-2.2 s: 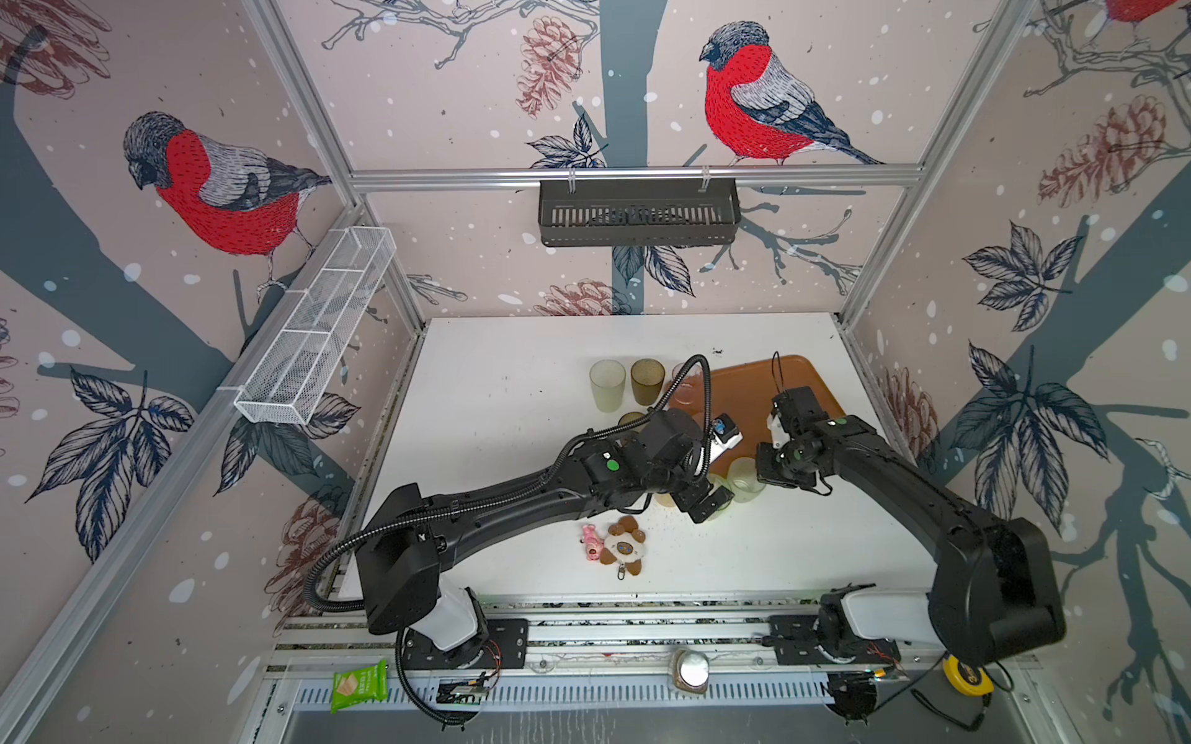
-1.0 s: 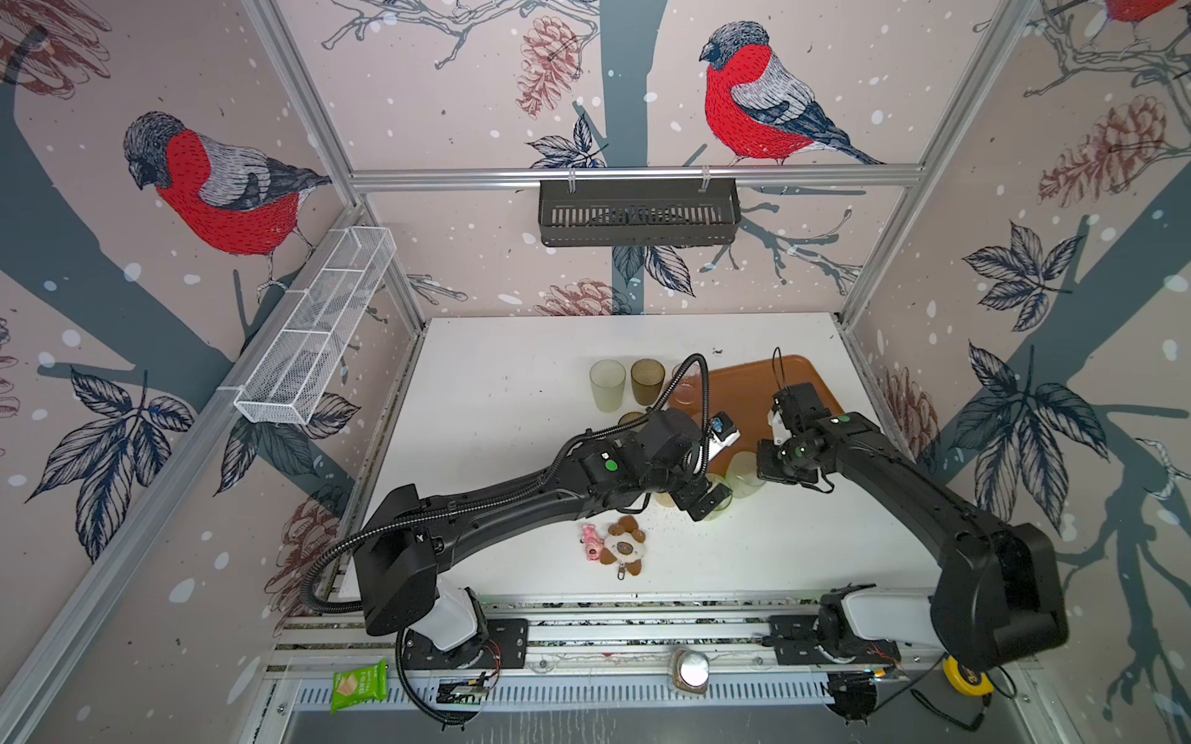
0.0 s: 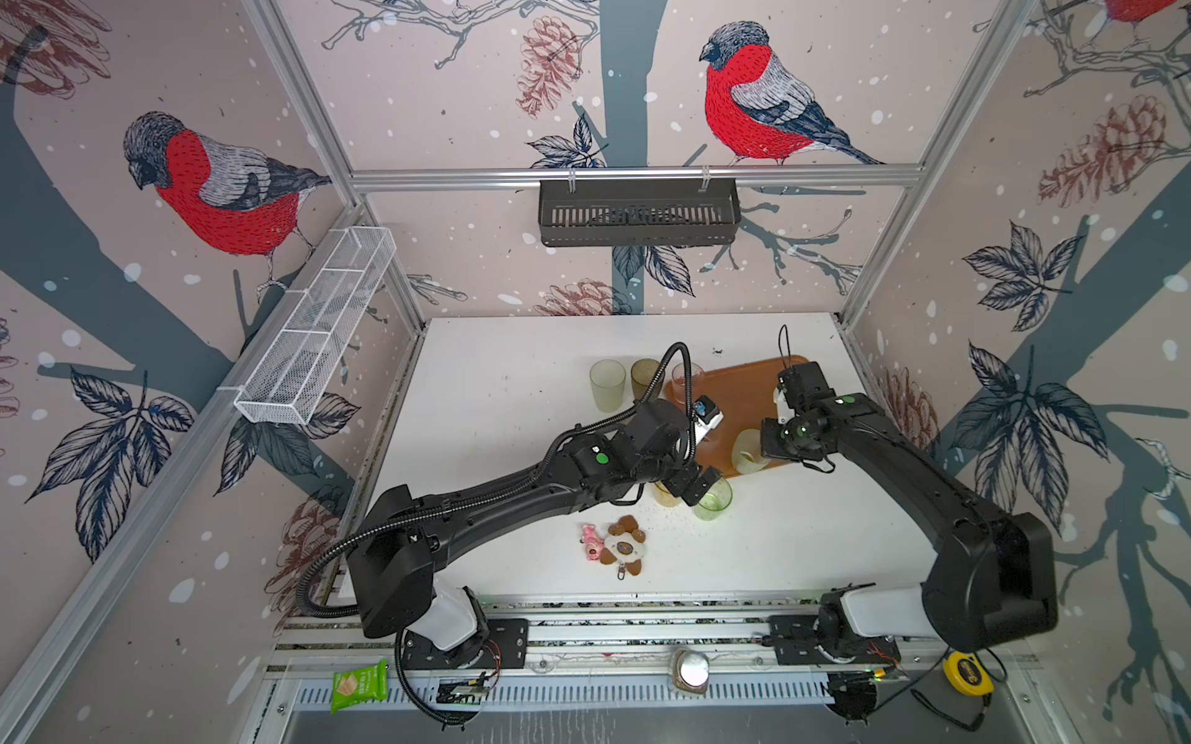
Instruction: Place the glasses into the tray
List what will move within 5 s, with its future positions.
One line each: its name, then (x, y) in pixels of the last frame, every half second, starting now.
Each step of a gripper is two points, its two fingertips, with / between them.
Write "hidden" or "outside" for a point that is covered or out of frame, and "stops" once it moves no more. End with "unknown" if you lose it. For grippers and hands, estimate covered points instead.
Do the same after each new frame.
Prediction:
pale frosted glass: (750, 450) (750, 432) (744, 409) (735, 387) (727, 373) stops
robot's left gripper: (683, 436)/(719, 474) (669, 424)/(708, 455) (663, 418)/(703, 446) (656, 414)/(697, 439) stops
robot's right gripper: (769, 450)/(772, 450) (770, 430)/(772, 430) (764, 406)/(767, 407) (753, 383)/(755, 383) (743, 368)/(746, 368) (739, 366)/(742, 366) (738, 368)/(741, 368) stops

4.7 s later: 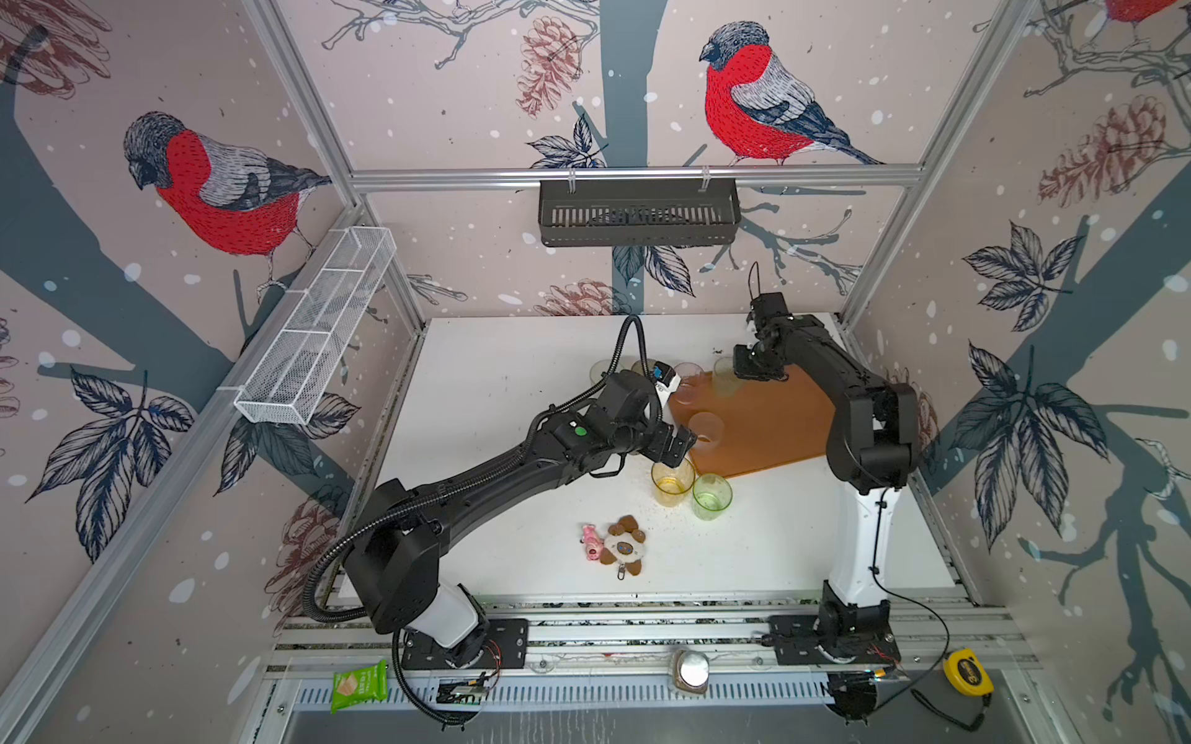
robot's left gripper: (654, 417)/(695, 439) (654, 418)/(694, 440) (653, 414)/(693, 436) (649, 416)/(689, 438) (637, 426)/(678, 447) (628, 438)/(668, 459) (624, 435)/(666, 450) (615, 433)/(659, 443) (620, 436)/(662, 450) (622, 442)/(663, 460) (625, 444)/(665, 463)
robot's right gripper: (738, 374)/(746, 375) (734, 372)/(748, 374) (727, 350)/(750, 352) (725, 340)/(757, 342) (715, 356)/(754, 355) (711, 372)/(755, 370) (712, 409)/(755, 406) (711, 440)/(751, 436) (716, 460)/(755, 460) (718, 472)/(752, 473) (713, 484)/(744, 483)

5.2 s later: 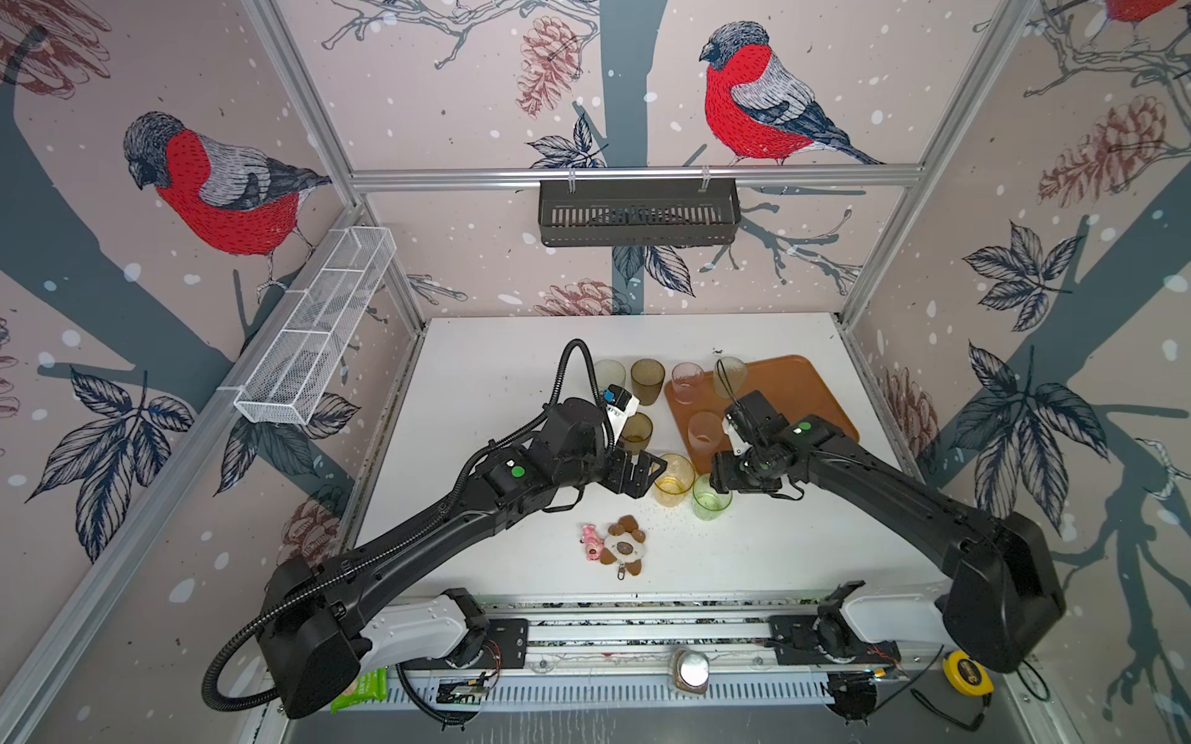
green glass: (711, 495) (711, 495) (711, 495) (711, 495) (711, 495) (711, 495) (711, 495) (711, 495) (709, 490) (713, 485) (725, 471)
robot's right gripper: (711, 483)/(741, 483) (708, 480)/(735, 481) (711, 486)/(735, 486) (715, 486)/(734, 486) (719, 487)/(734, 487) (722, 488)/(732, 488) (724, 490)/(731, 489) (725, 487)/(730, 487) (726, 487)/(730, 487) (731, 485)/(733, 485) (744, 471)/(747, 471)

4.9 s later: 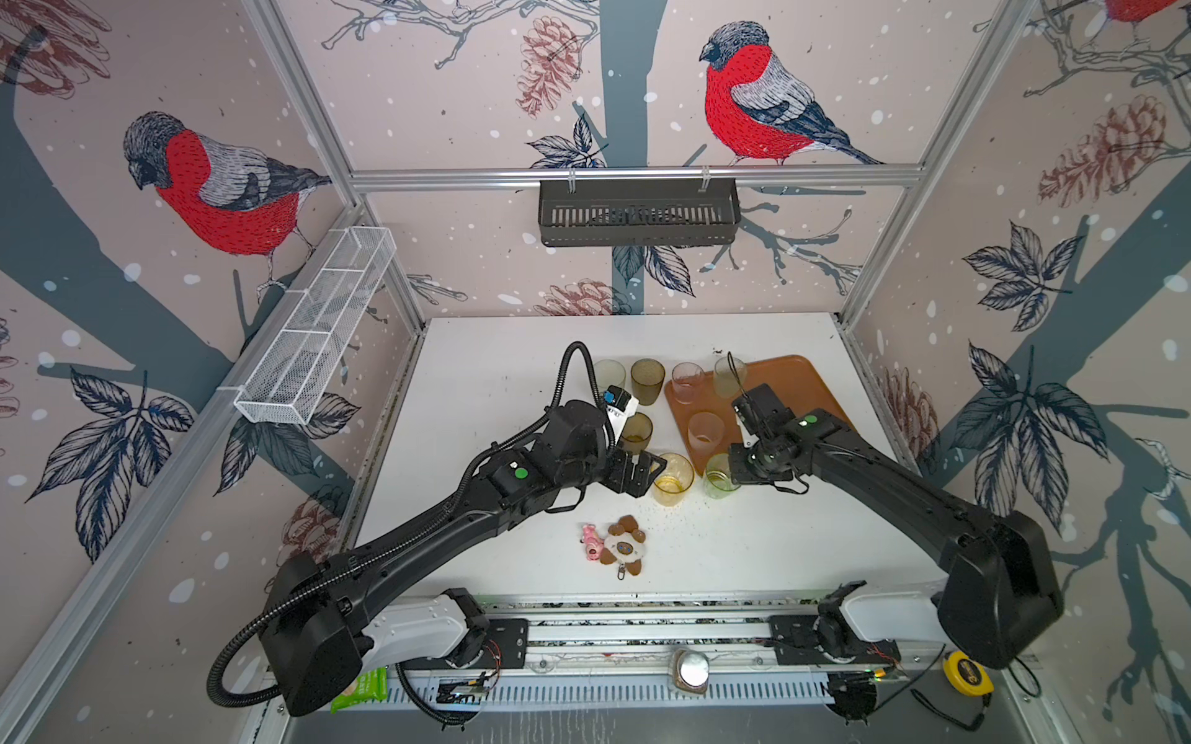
green glass: (720, 474) (743, 458) (759, 442) (764, 429) (758, 423) (752, 423) (746, 424) stops
robot's left gripper: (625, 445)/(665, 464) (627, 440)/(667, 460) (629, 438)/(669, 458) (637, 430)/(678, 450) (661, 430)/(701, 454) (675, 428)/(715, 454) stops
robot's right gripper: (740, 473)/(743, 473) (763, 459)/(766, 459) (784, 441)/(786, 441) (785, 428)/(787, 429) (777, 420)/(779, 420) (771, 421)/(773, 421) (764, 422)/(767, 422) stops

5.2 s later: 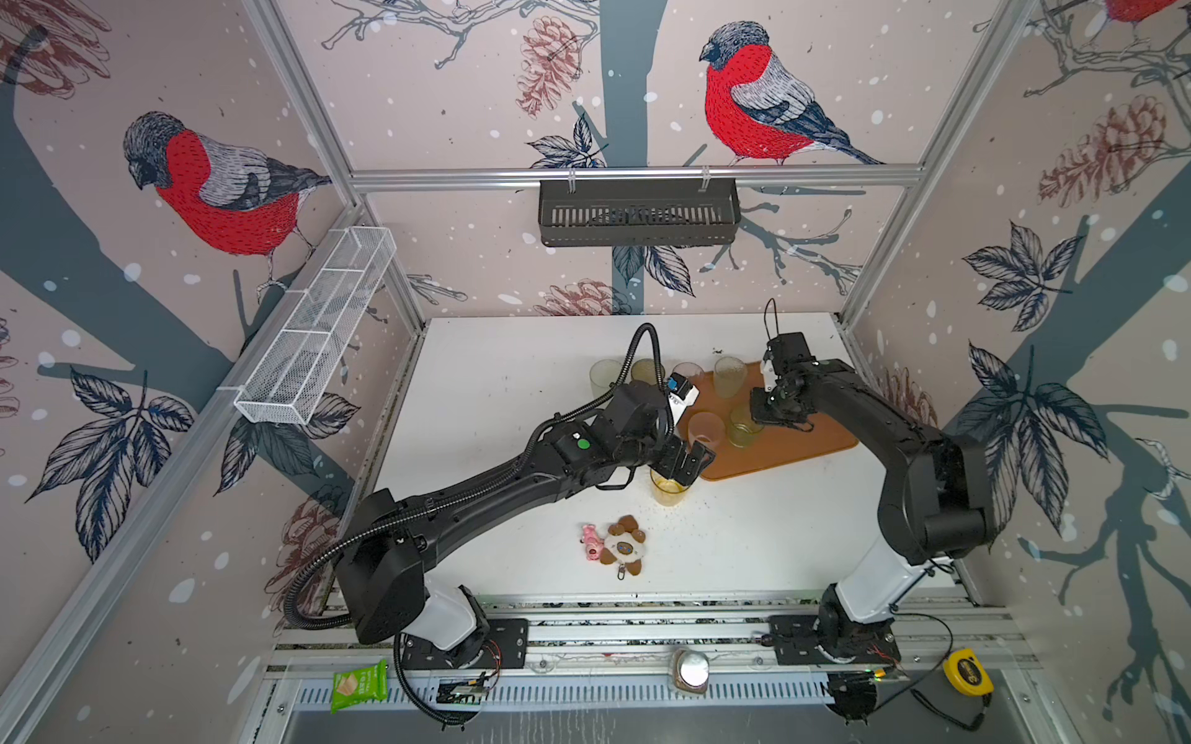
robot's left gripper: (674, 431)/(713, 457) (674, 431)/(713, 457) (673, 431)/(713, 458) (673, 432)/(712, 458) (672, 432)/(711, 458) (660, 431)/(700, 455) (635, 436)/(675, 456) (619, 444)/(660, 462) (611, 451)/(652, 469) stops
robot's right gripper: (756, 417)/(765, 418) (754, 410)/(768, 412) (753, 407)/(769, 408) (750, 396)/(776, 399) (737, 392)/(775, 395) (719, 398)/(761, 399) (696, 418)/(736, 415) (679, 443)/(713, 438) (675, 463)/(703, 458) (673, 471)/(697, 467) (673, 474)/(693, 470)

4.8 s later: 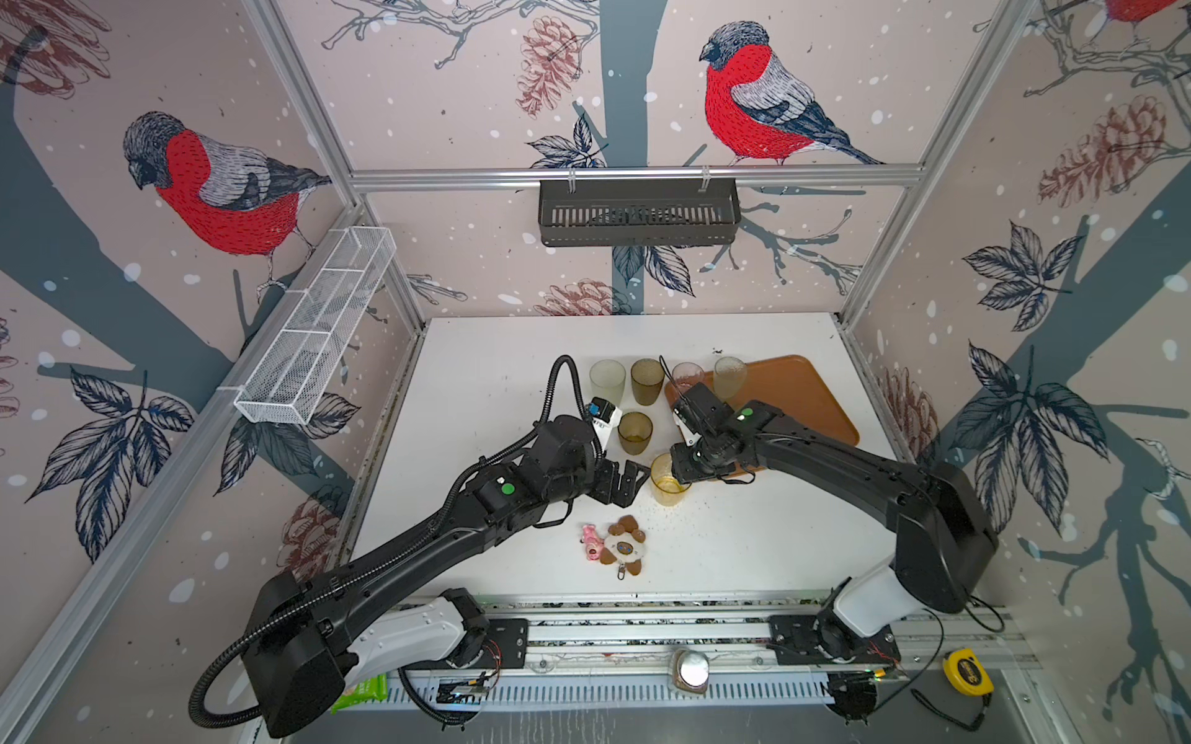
yellow glass: (670, 480) (670, 480) (670, 480) (670, 480) (670, 479) (670, 475) (673, 465) (685, 443) (708, 418) (736, 397) (757, 375)
robot's right gripper: (673, 473)/(695, 469) (676, 473)/(692, 470) (680, 472)/(692, 470) (685, 471)/(691, 470) (687, 471)/(691, 470) (689, 470)/(691, 470) (691, 461)/(693, 460) (706, 435)/(708, 435) (731, 410)/(734, 409) (759, 391)/(762, 391) (781, 371)/(783, 371)

